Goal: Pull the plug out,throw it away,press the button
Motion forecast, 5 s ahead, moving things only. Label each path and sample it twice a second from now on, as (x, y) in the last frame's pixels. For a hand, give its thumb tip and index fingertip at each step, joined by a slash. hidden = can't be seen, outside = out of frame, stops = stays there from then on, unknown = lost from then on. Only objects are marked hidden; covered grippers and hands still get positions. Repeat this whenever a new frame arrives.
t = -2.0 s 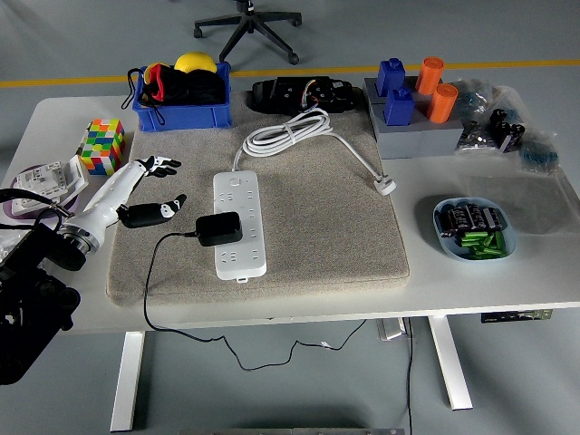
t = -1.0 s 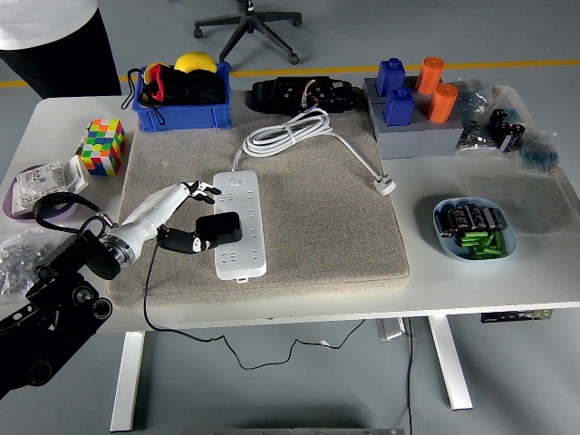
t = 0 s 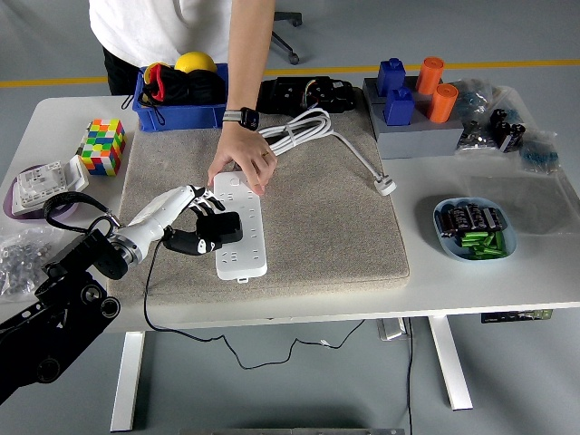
black power adapter plug: (219, 228) (221, 227) (221, 223) (213, 210) (182, 199) (173, 210) (161, 214) stops
white and black robot hand: (221, 245)/(224, 209) (223, 243)/(224, 210) (223, 238)/(223, 206) (214, 224)/(212, 192) (186, 214)/(180, 184) (180, 223)/(174, 192) (180, 219)/(177, 182) (192, 209)/(192, 171) (214, 188)/(221, 165) (216, 163)/(231, 169) (216, 166)/(229, 175)
human hand with wristwatch on the right: (209, 185)/(259, 193) (210, 186)/(259, 194) (209, 185)/(258, 195) (209, 183)/(256, 196) (210, 183)/(257, 194) (213, 174)/(258, 188) (214, 172)/(259, 189) (214, 172)/(259, 189) (214, 172)/(259, 189) (218, 171)/(260, 189) (229, 169)/(261, 187)
human hand on the left: outside (88, 8)/(82, 12) (86, 17)/(80, 22) (89, 17)/(84, 22) (92, 17)/(88, 22) (95, 19)/(91, 24) (95, 25)/(91, 30) (97, 26)/(93, 31) (99, 27)/(95, 32) stops

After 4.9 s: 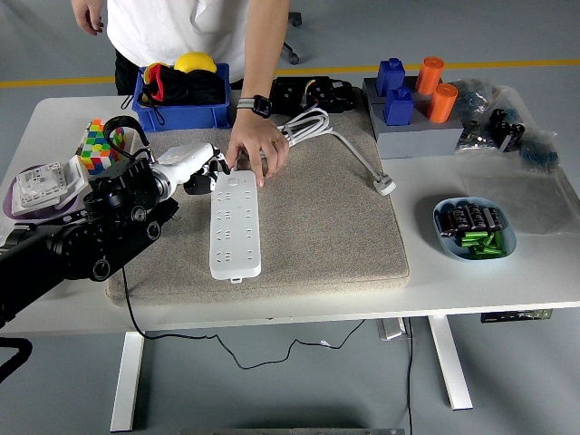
white and black robot hand: (215, 164)/(228, 173) (222, 175)/(234, 183) (223, 174)/(234, 182) (225, 173)/(237, 181) (230, 161)/(244, 166) (227, 166)/(237, 154) (210, 171)/(198, 135) (155, 158)/(144, 141) (143, 172)/(134, 155) (139, 173)/(130, 155) (137, 169)/(128, 151)
human hand with wristwatch on the right: (228, 169)/(261, 187) (229, 169)/(261, 187) (229, 169)/(261, 187) (230, 169)/(262, 188) (229, 169)/(261, 187) (228, 170)/(261, 187) (227, 170)/(262, 187) (233, 96)/(263, 103) (82, 12)/(100, 16) outside outside
human hand on the left: (98, 30)/(94, 34) (101, 29)/(97, 34) (102, 28)/(98, 33) (102, 29)/(98, 34) (106, 31)/(101, 37) (112, 31)/(108, 37) (114, 33)/(111, 38) outside outside outside outside

